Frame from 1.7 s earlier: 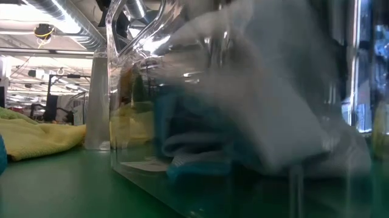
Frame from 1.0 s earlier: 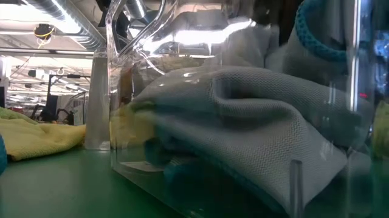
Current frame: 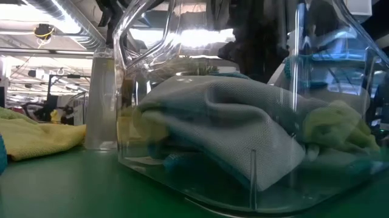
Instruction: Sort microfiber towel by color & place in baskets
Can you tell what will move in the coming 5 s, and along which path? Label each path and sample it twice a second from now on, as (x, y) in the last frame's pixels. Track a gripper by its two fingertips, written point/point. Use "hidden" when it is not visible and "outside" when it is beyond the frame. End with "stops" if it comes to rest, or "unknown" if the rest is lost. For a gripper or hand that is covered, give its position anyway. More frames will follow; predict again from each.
green microfiber towel: (12, 118) (12, 118) (12, 118) (12, 118) (12, 118) (12, 118) (12, 118) (11, 118) (10, 118) (19, 112) (42, 72)
robot's left gripper: outside outside outside (53, 5)/outside (33, 63)/(34, 58) (19, 99)/(21, 100) (31, 107)/(35, 108) (19, 120)/(24, 122) (15, 125)/(18, 126) (20, 117)/(21, 118) (46, 44)/(46, 44)
robot's right gripper: (245, 92)/(244, 92) (259, 90)/(249, 93) (263, 59)/(249, 67) (274, 31)/(259, 42) (287, 22)/(272, 30) (312, 36)/(295, 41) (322, 46)/(310, 51) (324, 64)/(314, 69) stops

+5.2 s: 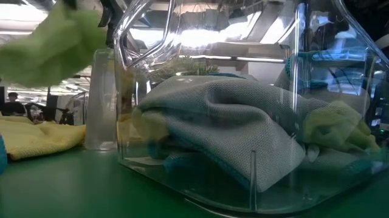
green microfiber towel: (52, 48) (96, 16) hidden (218, 31) (225, 66) hidden hidden hidden hidden hidden hidden
robot's left gripper: (71, 12)/(71, 12) outside outside (218, 7)/(218, 7) (230, 58)/(230, 58) (229, 94)/(229, 94) (228, 96)/(229, 95) (228, 85)/(232, 79) (207, 52)/(210, 45) (183, 15)/(183, 8) outside
robot's right gripper: (322, 63)/(312, 67) (319, 59)/(309, 65) (318, 59)/(308, 64) (318, 59)/(308, 64) (319, 59)/(309, 64) (319, 59)/(309, 64) (322, 58)/(311, 64) (322, 58)/(311, 64) (345, 51)/(328, 62) outside outside

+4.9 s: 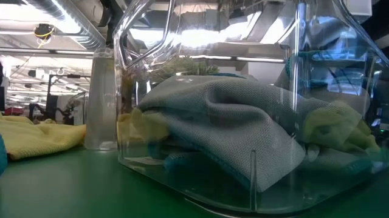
green microfiber towel: (339, 128) (339, 129) (339, 130) (339, 129) (340, 129) (346, 120) (360, 83) (308, 58) (262, 43) (243, 61) hidden
robot's right gripper: outside outside outside outside outside outside outside (319, 4)/(319, 4) outside (234, 44)/(234, 44) (229, 83)/(229, 83)

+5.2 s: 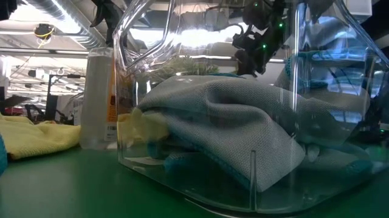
yellow microfiber towel: (39, 137) (39, 137) (39, 137) (39, 137) (39, 137) (40, 138) (41, 139) (41, 136) (41, 131) (49, 103) (43, 76)
teal microfiber towel: (2, 155) (2, 155) (2, 155) (2, 155) (2, 155) (2, 155) (3, 155) (3, 156) (2, 156) (5, 114) (5, 142)
robot's left gripper: outside outside (11, 23)/outside (44, 71)/(35, 67) (49, 98)/(42, 99) (39, 124)/(30, 129) (40, 143)/(30, 150) (40, 147)/(40, 147) (41, 129)/(41, 129) (48, 76)/(48, 76) (48, 41)/(48, 41)
robot's right gripper: (228, 83)/(229, 83) (223, 76)/(226, 77) (236, 64)/(239, 67) (243, 50)/(244, 57) (268, 43)/(263, 50) (293, 18)/(282, 30) outside/(309, 7) outside outside stops

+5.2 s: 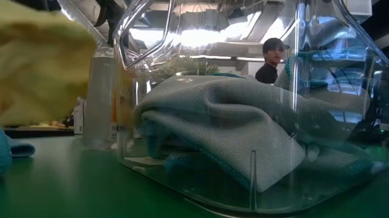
yellow microfiber towel: (41, 65) (78, 30) (100, 21) (124, 27) (141, 44) (145, 71) hidden hidden hidden hidden hidden
robot's left gripper: (46, 24)/(46, 24) outside outside outside (140, 35)/(140, 35) (131, 84)/(131, 84) (123, 108)/(123, 108) (122, 106)/(124, 108) (119, 84)/(121, 85) (59, 53)/(59, 45) (14, 18)/(8, 1)

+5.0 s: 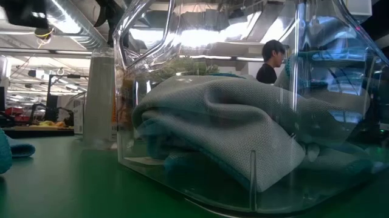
teal microfiber towel: (5, 153) (5, 153) (5, 153) (5, 153) (5, 153) (17, 73) (40, 42) (123, 36) (207, 30) (226, 36) (242, 41)
robot's left gripper: (14, 18)/(8, 1) outside outside outside outside outside outside outside outside outside (247, 5)/(247, 5)

